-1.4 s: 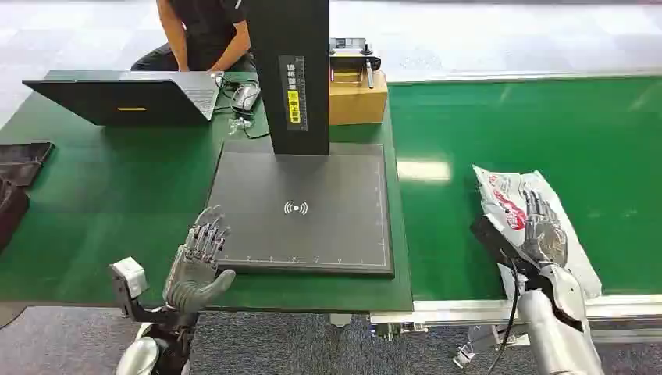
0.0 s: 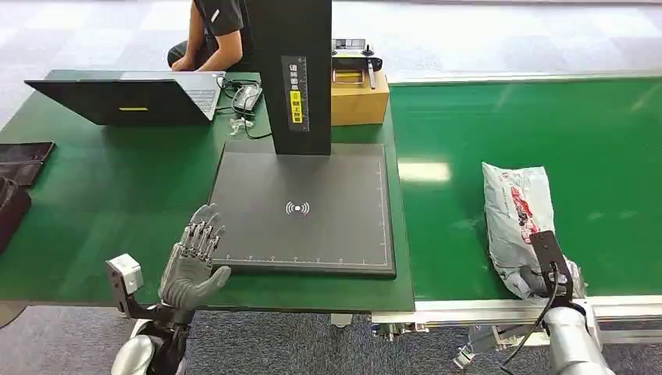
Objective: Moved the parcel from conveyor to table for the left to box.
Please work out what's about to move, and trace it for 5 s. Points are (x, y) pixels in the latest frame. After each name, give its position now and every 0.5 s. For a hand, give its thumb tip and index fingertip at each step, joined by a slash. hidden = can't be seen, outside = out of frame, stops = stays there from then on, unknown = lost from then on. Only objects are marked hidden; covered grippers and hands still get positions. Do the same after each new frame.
white plastic parcel with red print: (525, 231) (522, 220) (520, 208) (504, 198) (440, 195) (375, 192) (344, 190) (322, 187) stops
left robot hand: (228, 269)/(222, 226) (228, 269)/(222, 226) (228, 269)/(222, 227) (228, 269)/(222, 226) (230, 267)/(224, 223) (231, 266)/(227, 219) (235, 262)/(231, 214) (239, 258)/(236, 209) (245, 255)/(241, 208) (242, 261)/(237, 217) (236, 269)/(230, 226)
right robot hand: (522, 269)/(542, 253) (526, 258)/(545, 241) (531, 247)/(547, 228) (522, 237)/(536, 216) (466, 228)/(470, 203) (410, 220)/(404, 189) (379, 214)/(365, 173) (354, 208)/(333, 157) (346, 202)/(343, 140) (358, 202)/(383, 138) (388, 231)/(431, 176)
human hand on the left: (190, 67)/(178, 75) outside outside outside outside (224, 65)/(238, 69) (224, 65)/(237, 69) (224, 65)/(237, 69) (214, 69)/(223, 74) outside outside
human hand on the right: (197, 71)/(200, 79) (204, 72)/(207, 79) (211, 72)/(214, 79) (218, 72)/(221, 79) (226, 67)/(232, 75) (233, 63)/(242, 71) (233, 62)/(242, 70) (231, 61)/(240, 70) (224, 66)/(230, 75) (209, 70)/(213, 78) (204, 72)/(207, 79)

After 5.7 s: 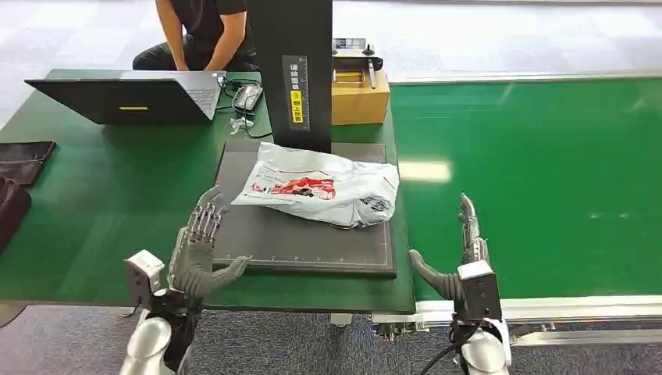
white plastic parcel with red print: (321, 187) (321, 187) (321, 187) (321, 188) (318, 191) (301, 195) (239, 200) (142, 207) (96, 218) stops
left robot hand: (247, 259)/(224, 205) (303, 229)/(283, 155) (332, 213)/(350, 159) (309, 203)/(307, 162) (274, 211)/(270, 183) (245, 215)/(240, 199) (179, 219)/(171, 203) (79, 229)/(68, 217) (34, 244)/(21, 237) (51, 236)/(8, 216) (104, 227)/(55, 190)
right robot hand: (412, 253)/(462, 205) (416, 261)/(464, 216) (423, 273)/(473, 226) (432, 280)/(486, 233) (437, 280)/(492, 235) (440, 279)/(496, 236) (440, 279)/(497, 238) (442, 279)/(498, 239) (442, 278)/(498, 238) (437, 278)/(492, 237) (433, 273)/(489, 230)
human hand on the left: outside outside outside outside outside outside outside outside (201, 59)/(194, 67) (189, 60)/(182, 73) (188, 63)/(182, 78)

